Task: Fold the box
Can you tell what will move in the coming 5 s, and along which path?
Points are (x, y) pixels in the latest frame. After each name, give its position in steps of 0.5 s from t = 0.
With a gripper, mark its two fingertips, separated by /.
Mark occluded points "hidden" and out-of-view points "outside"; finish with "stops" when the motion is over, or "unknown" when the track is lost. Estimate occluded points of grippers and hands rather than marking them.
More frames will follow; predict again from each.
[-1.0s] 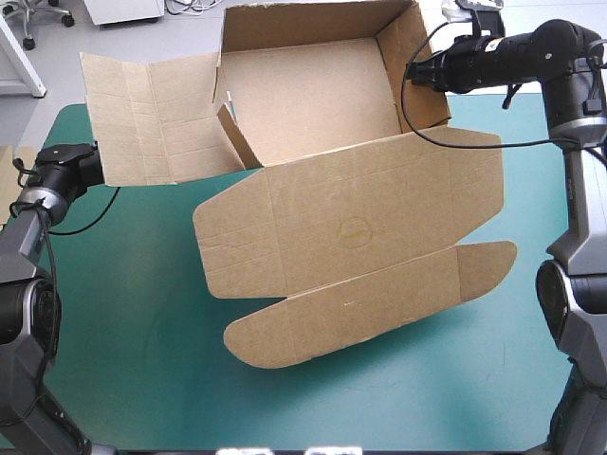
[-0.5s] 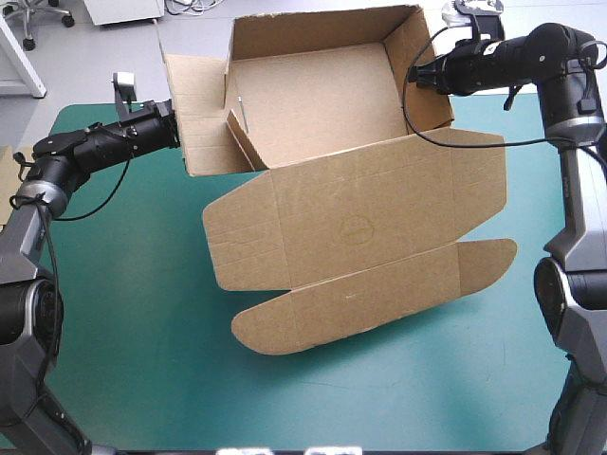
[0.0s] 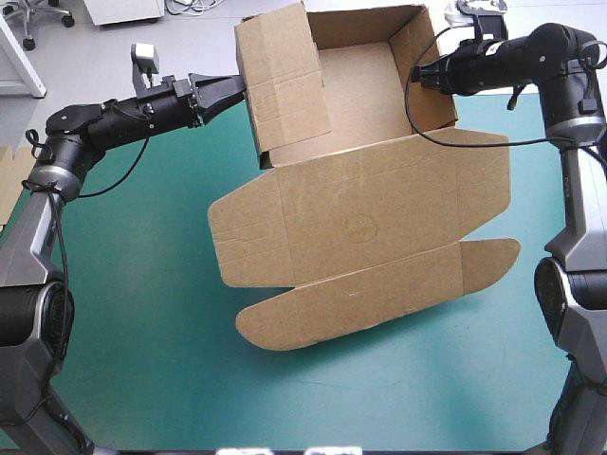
brown cardboard box: (358, 177) (359, 177) (365, 180) (357, 191) (349, 196) (337, 195) (332, 195) (305, 203) (314, 220) (318, 241) (317, 242)
left gripper: (249, 82)/(248, 88) (243, 69)/(243, 77) (268, 90)/(268, 97) (275, 103)/(274, 110) (272, 113)/(270, 119) (266, 117)/(262, 122) (260, 120)/(255, 124) (234, 122)/(229, 125) (245, 139)/(239, 142) (253, 161)/(248, 164) (253, 164)/(248, 167)
right gripper: (416, 79)/(423, 82) (418, 79)/(425, 82) (417, 82)/(424, 85) (413, 95)/(419, 97) (411, 99)/(417, 100) (407, 99)/(413, 101) (400, 105)/(406, 107) (380, 121)/(387, 123) (380, 135)/(387, 137) (379, 157)/(386, 159) (379, 160)/(385, 162)

